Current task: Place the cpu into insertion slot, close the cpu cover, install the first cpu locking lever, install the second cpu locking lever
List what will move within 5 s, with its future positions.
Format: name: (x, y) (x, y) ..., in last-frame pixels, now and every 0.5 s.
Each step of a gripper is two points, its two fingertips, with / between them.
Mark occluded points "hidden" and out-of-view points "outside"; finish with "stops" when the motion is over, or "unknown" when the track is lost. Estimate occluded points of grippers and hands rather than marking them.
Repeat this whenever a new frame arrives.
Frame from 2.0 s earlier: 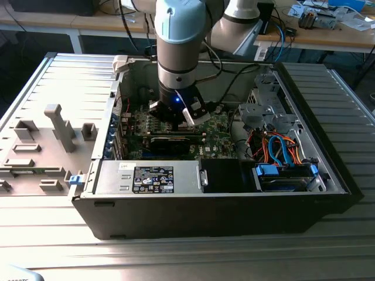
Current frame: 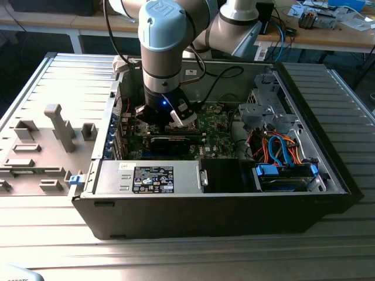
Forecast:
gripper: (162, 129)/(162, 129) (162, 129)/(162, 129) (162, 129)/(162, 129) (163, 129)/(163, 129) (164, 128)/(163, 128) (164, 126)/(163, 126) (166, 126)/(166, 126) (170, 127)/(170, 127) (176, 126)/(176, 126) (182, 123)/(182, 123) (183, 122)/(183, 122)

